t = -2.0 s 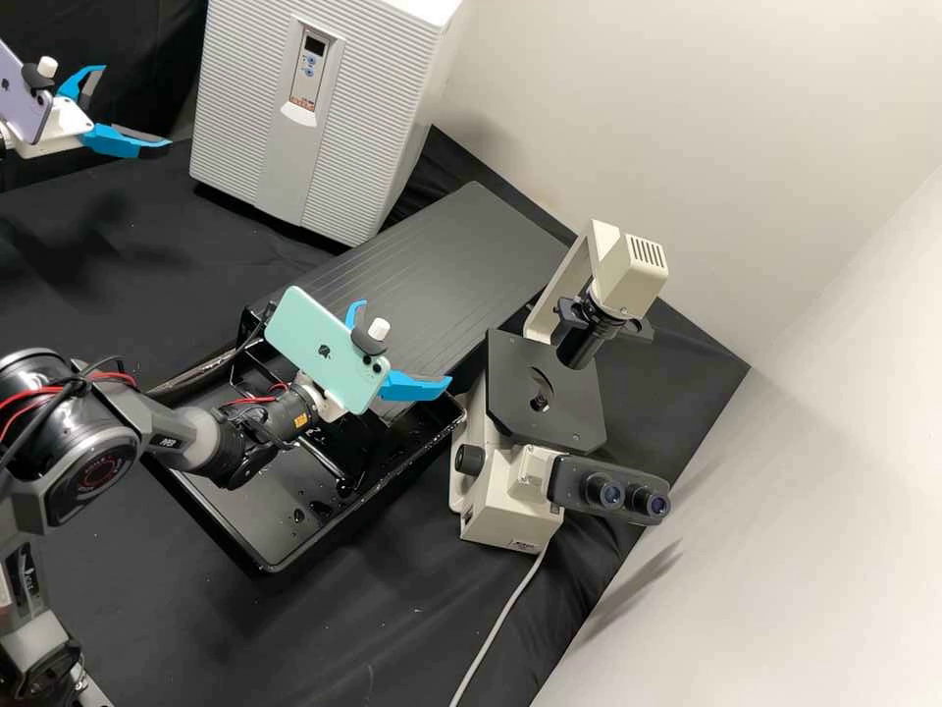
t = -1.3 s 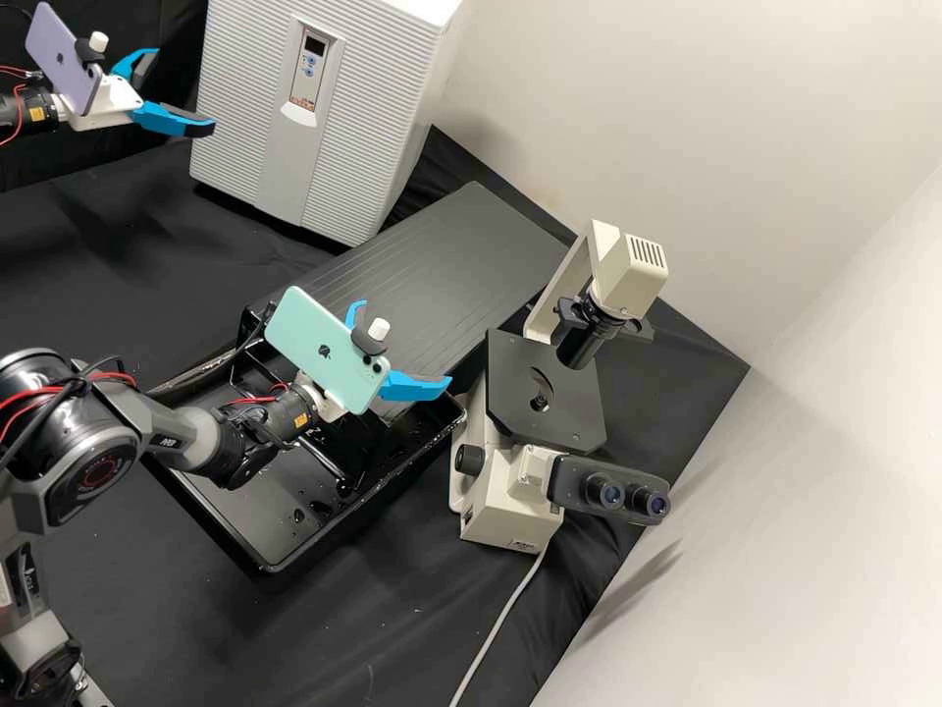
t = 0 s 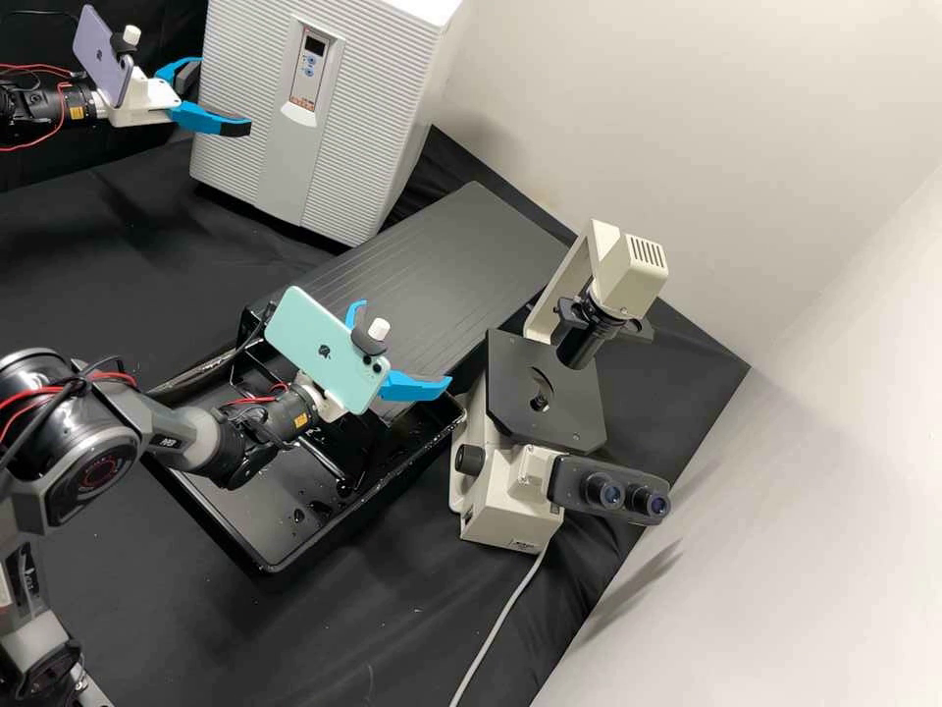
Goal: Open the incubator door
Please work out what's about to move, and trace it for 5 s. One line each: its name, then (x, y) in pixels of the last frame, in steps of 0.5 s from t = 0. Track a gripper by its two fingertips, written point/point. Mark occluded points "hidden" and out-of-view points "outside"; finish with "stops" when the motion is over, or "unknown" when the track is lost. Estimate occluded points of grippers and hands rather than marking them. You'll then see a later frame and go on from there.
left gripper: (205, 60)/(252, 127) (192, 52)/(243, 117) (191, 42)/(244, 107) (205, 49)/(258, 112) (209, 55)/(261, 113) (209, 61)/(258, 119) (208, 62)/(256, 122) (208, 62)/(252, 113) (208, 62)/(246, 102) (208, 63)/(238, 92) (208, 63)/(234, 88)

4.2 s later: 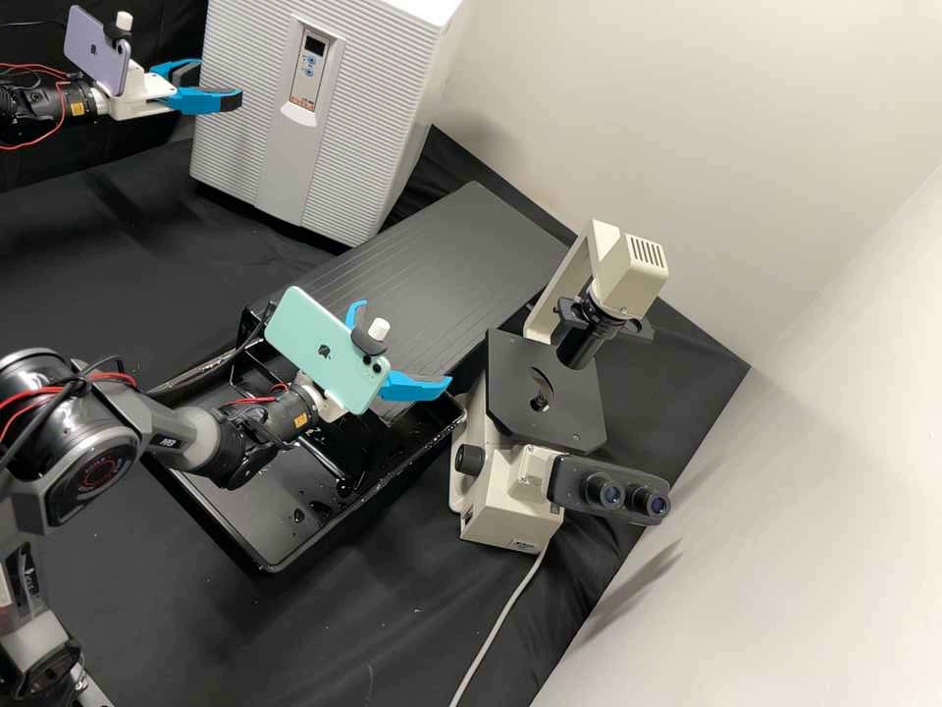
white ribbed incubator door: (309, 106) (309, 106) (309, 106) (305, 109) (304, 117) (303, 125) (309, 136) (319, 149) stops
left gripper: (208, 62)/(243, 97) (208, 63)/(234, 88) (208, 63)/(234, 88) (199, 69)/(215, 88) (177, 67)/(190, 85) (155, 64)/(165, 82) (135, 66)/(145, 83) (128, 78)/(138, 94) (166, 93)/(174, 110) (204, 111)/(210, 130) (231, 137)/(235, 162)

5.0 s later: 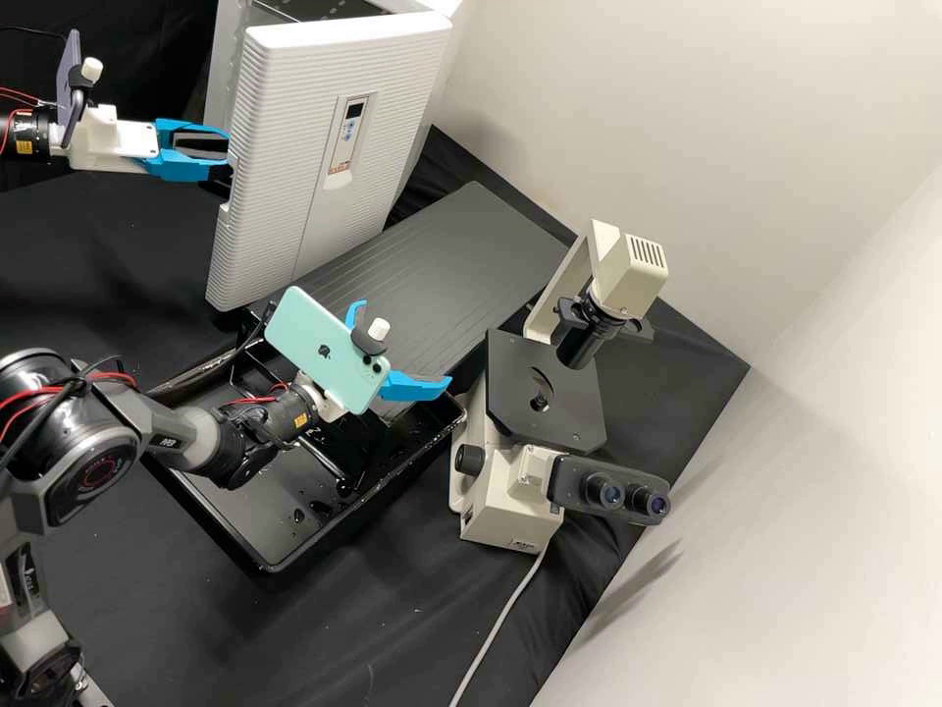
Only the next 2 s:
left gripper: (231, 137)/(235, 162) (229, 150)/(233, 172) (195, 130)/(201, 150) (126, 77)/(143, 99) (119, 88)/(149, 124)

